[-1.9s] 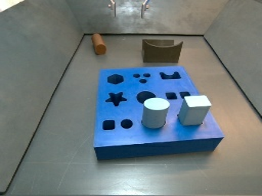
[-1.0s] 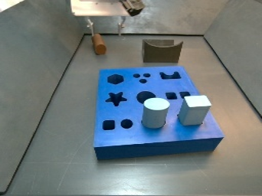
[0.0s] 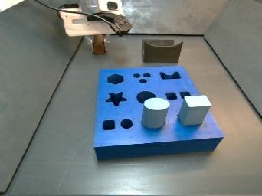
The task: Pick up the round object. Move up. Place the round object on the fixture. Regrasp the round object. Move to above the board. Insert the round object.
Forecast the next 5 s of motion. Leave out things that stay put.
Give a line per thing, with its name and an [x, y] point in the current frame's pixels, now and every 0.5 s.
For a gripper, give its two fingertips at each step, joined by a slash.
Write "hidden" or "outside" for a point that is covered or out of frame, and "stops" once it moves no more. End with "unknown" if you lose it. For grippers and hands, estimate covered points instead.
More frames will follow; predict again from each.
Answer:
brown cylinder: [99, 44] [98, 44] [98, 44] [97, 40] [95, 29] [94, 18] [93, 6] hidden hidden hidden hidden
gripper: [107, 51]/[94, 52] [104, 51]/[95, 52] [104, 50]/[94, 51] [103, 46]/[93, 47] [102, 35]/[92, 36] [102, 25]/[91, 26] [100, 11]/[89, 12] outside outside outside outside

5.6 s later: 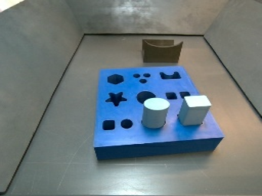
brown cylinder: hidden [146, 0] [155, 2] [163, 4] [161, 27] [161, 43] stops
gripper: outside [154, 4]/[141, 4] [164, 5]/[151, 5] [172, 10]/[160, 10] [170, 31]/[158, 30] [169, 46]/[158, 46] [176, 47]/[152, 46] [180, 31]/[154, 30] [184, 12]/[156, 11] [189, 1]/outside [189, 2]/outside

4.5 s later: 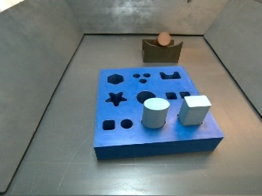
gripper: [189, 1]/outside [189, 2]/outside [187, 2]/outside [186, 2]/outside [186, 2]/outside [185, 0]/outside outside outside outside outside [177, 11]/[150, 9]

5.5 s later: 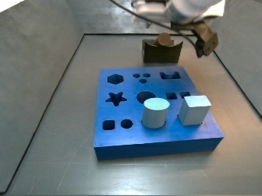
brown cylinder: [160, 44] [160, 44] [160, 43] [162, 37] [165, 20] [169, 3] hidden hidden hidden hidden hidden
gripper: [174, 28]/[149, 28] [172, 42]/[148, 42] [173, 43]/[150, 44] [169, 36]/[158, 36] [173, 20]/[161, 20] outside outside outside outside outside outside

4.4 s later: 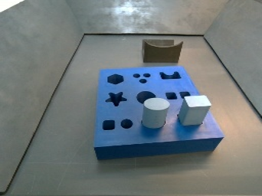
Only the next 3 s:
brown cylinder: hidden hidden hidden hidden [138, 5] [146, 29] [153, 59]
gripper: outside outside outside outside outside [162, 24]/[137, 23] [168, 58]/[147, 57]

